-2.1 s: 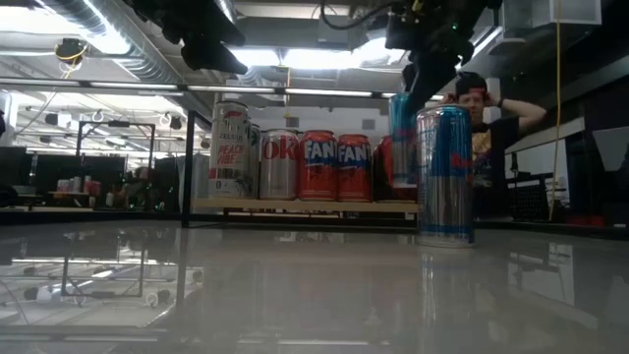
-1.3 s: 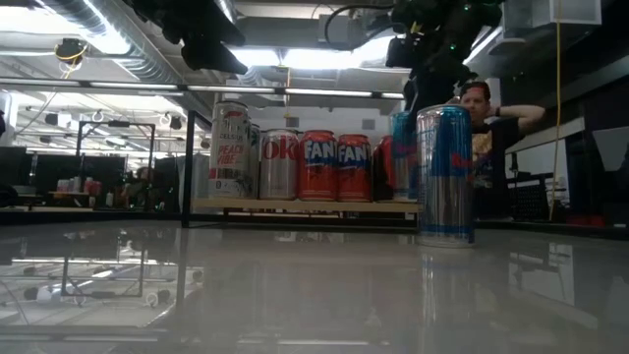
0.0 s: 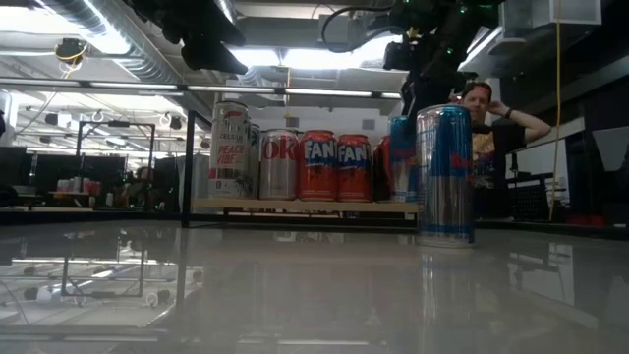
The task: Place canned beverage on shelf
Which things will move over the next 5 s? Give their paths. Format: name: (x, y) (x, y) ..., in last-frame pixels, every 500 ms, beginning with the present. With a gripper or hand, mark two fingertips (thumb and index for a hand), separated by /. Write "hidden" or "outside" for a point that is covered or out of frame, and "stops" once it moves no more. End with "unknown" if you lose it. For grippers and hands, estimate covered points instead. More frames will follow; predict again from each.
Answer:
left gripper: (248, 70)/(245, 40) (248, 70)/(245, 40) (248, 70)/(245, 40) (248, 70)/(245, 40) (248, 70)/(245, 40) (248, 70)/(245, 40) (230, 51)/(226, 29) (202, 19)/(195, 11) (169, 10)/(153, 0) (151, 40)/(124, 12) (164, 69)/(138, 39)
right gripper: (404, 130)/(412, 132) (404, 130)/(412, 132) (404, 130)/(414, 131) (406, 118)/(423, 113) (411, 88)/(439, 70) (417, 58)/(455, 27) (420, 63)/(466, 34) (422, 91)/(473, 74) (420, 109)/(472, 99) stops

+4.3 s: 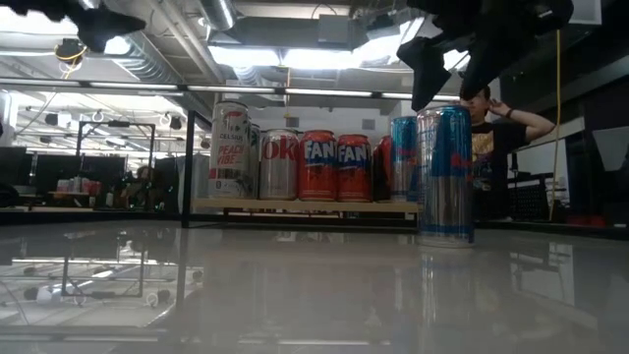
blue and silver Red Bull can: (445, 176) (445, 176) (445, 176) (443, 176) (441, 176) (439, 176) (439, 176) (439, 176) (439, 176) (412, 150) (365, 109)
left gripper: (145, 25)/(118, 0) (159, 62)/(134, 30) (170, 79)/(143, 51) stops
right gripper: (416, 111)/(465, 100) (419, 108)/(470, 95) (420, 109)/(471, 95) (417, 108)/(467, 97) (415, 108)/(463, 98) (413, 107)/(459, 99) (416, 120)/(461, 116) (420, 133)/(463, 133) (421, 133)/(452, 133) (402, 103)/(420, 106) (371, 69)/(374, 70)

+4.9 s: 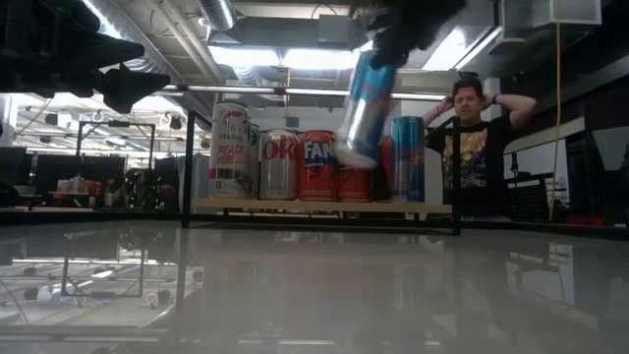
blue and silver Red Bull can: (366, 109) (363, 108) (370, 149) (370, 153) (370, 157) stops
right gripper: (371, 67)/(375, 68) (368, 79)/(369, 81) (370, 117)/(368, 120) (370, 121)/(368, 125) (370, 125)/(368, 129) (371, 128)/(368, 132) (371, 127)/(368, 132) (371, 127)/(369, 133) (371, 127)/(370, 133) outside outside
hand on the left: (453, 103)/(456, 96) (454, 109)/(458, 103) (454, 106)/(458, 100) (454, 107)/(458, 101) (453, 108)/(457, 103) (453, 109)/(456, 103) (452, 108)/(455, 101) (451, 107)/(453, 99) (449, 123)/(450, 118) (446, 164)/(445, 165) (442, 205)/(440, 213)
hand on the right: (484, 103)/(482, 95) (483, 112)/(481, 105) (483, 113)/(481, 106) (482, 113)/(480, 106) (481, 113)/(479, 106) (480, 113)/(478, 106) (480, 113)/(478, 107) (480, 113)/(478, 107) (483, 130)/(482, 126) (492, 171)/(493, 173) (501, 212)/(504, 219)

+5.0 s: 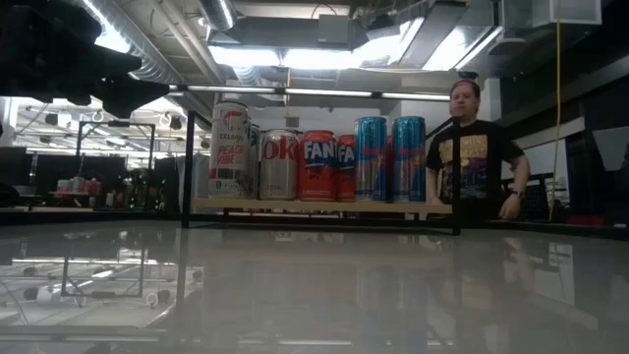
hand on the right: (501, 212)/(504, 219) outside outside (498, 200)/(502, 206) (503, 196)/(504, 203) (502, 201)/(504, 208) (501, 206)/(503, 213) (496, 210)/(494, 217) (496, 215)/(492, 220) stops

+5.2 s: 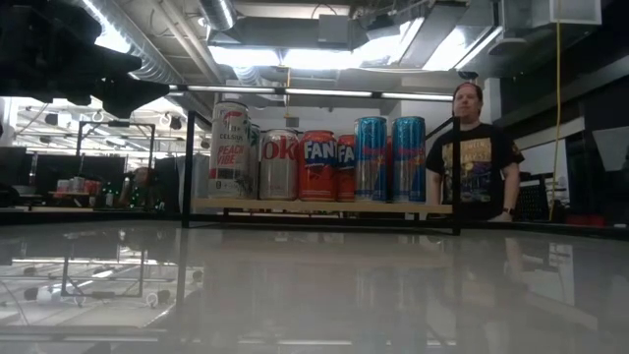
blue and silver Red Bull can: hidden hidden (555, 150) (443, 147) (346, 128) (337, 128) (329, 141) (332, 151) (333, 151) (334, 154) (334, 156)
right gripper: outside outside (512, 75)/(542, 69) (431, 82)/(441, 83) (353, 83)/(351, 85) (348, 94)/(345, 96) (338, 107)/(340, 111) (335, 116)/(339, 120) (334, 117)/(337, 120) (333, 121)/(337, 125) (333, 124)/(337, 128)

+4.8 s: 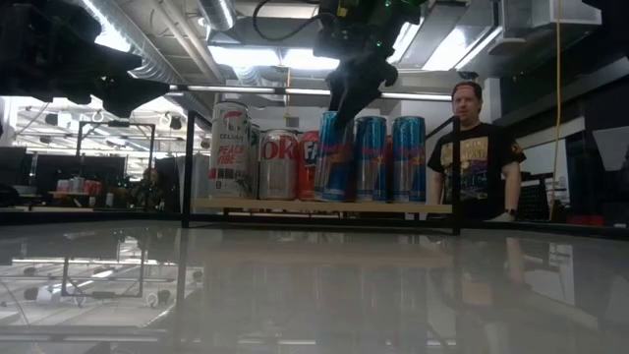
right gripper: (333, 124)/(337, 128) (333, 124)/(336, 128) (333, 125)/(335, 128) (329, 123)/(333, 128) (326, 121)/(332, 128) (325, 121)/(331, 128) (326, 96)/(335, 97) (376, 81)/(390, 74) (426, 66)/(445, 51) (476, 51)/(500, 28) (476, 71)/(503, 51)
hand on the right: (495, 217)/(488, 221) (496, 217)/(489, 221) (497, 217)/(490, 221) (495, 217)/(488, 221) (493, 217)/(486, 221) (493, 217)/(486, 221) (494, 217)/(487, 221) (499, 217)/(491, 221) (504, 217)/(495, 221) (508, 217)/(499, 221) (511, 217)/(502, 221)

